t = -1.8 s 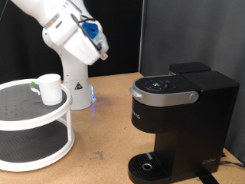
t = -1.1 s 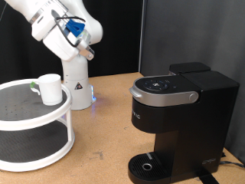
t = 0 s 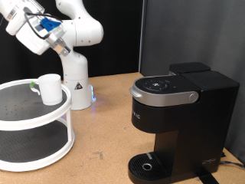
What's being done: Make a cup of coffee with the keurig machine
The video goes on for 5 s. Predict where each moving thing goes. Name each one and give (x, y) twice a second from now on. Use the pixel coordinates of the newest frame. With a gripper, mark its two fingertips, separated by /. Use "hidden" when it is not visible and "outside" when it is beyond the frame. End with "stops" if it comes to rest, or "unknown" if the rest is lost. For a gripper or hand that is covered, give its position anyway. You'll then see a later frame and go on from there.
white robot gripper: (67, 54)/(69, 51) (52, 52)/(54, 49) (45, 45)/(48, 43) (40, 41)/(42, 38) (37, 42)/(40, 39) (28, 56)/(32, 52) (27, 71)/(30, 67) (33, 80)/(36, 76) (32, 85)/(39, 76) (31, 89)/(41, 76) (34, 89)/(42, 78)

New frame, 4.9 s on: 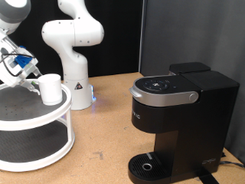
white mug with green tape on handle: (49, 89) (49, 88) (47, 86) (48, 78) (52, 68) (58, 64) (77, 70) (93, 77) (98, 86) (100, 107) (103, 121)
white robot gripper: (33, 90)/(42, 77) (35, 87)/(39, 80) (34, 85)/(36, 81) (35, 77)/(37, 72) (38, 68)/(40, 63) (44, 64)/(46, 59) (62, 68)/(64, 64) (78, 75)/(80, 71) (82, 83)/(85, 79) (86, 104)/(89, 99) (89, 118)/(92, 113)

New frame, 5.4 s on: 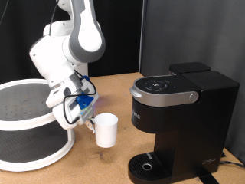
white mug with green tape on handle: (105, 130) (114, 136) (127, 140) (139, 145) (143, 148) (145, 150) (145, 152) stops
white robot gripper: (91, 127)/(94, 122) (100, 134)/(103, 128) (114, 138)/(117, 132) (125, 143)/(128, 137) (129, 146)/(132, 140) (129, 147)/(132, 139) (121, 146)/(126, 133) (114, 145)/(120, 128) (110, 138)/(115, 120) (107, 126)/(113, 109) (106, 110)/(115, 95)

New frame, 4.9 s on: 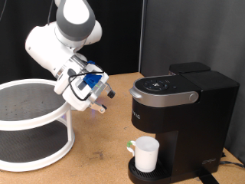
white robot gripper: (105, 112)/(113, 96) (111, 102)/(121, 88) (126, 78)/(132, 63) (126, 64)/(132, 49) (131, 50)/(135, 38) (142, 43)/(141, 36) (150, 39)/(142, 35) (161, 32)/(146, 29) (172, 37)/(155, 33) (172, 50)/(156, 45) (164, 62)/(155, 58)

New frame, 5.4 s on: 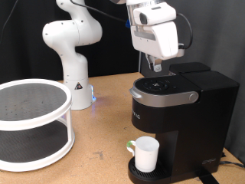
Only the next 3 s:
white robot gripper: (158, 71)/(154, 69) (155, 82)/(151, 79) (155, 86)/(150, 83) (155, 86)/(151, 84) (156, 87)/(153, 84) (158, 87)/(155, 85) (160, 88)/(157, 85)

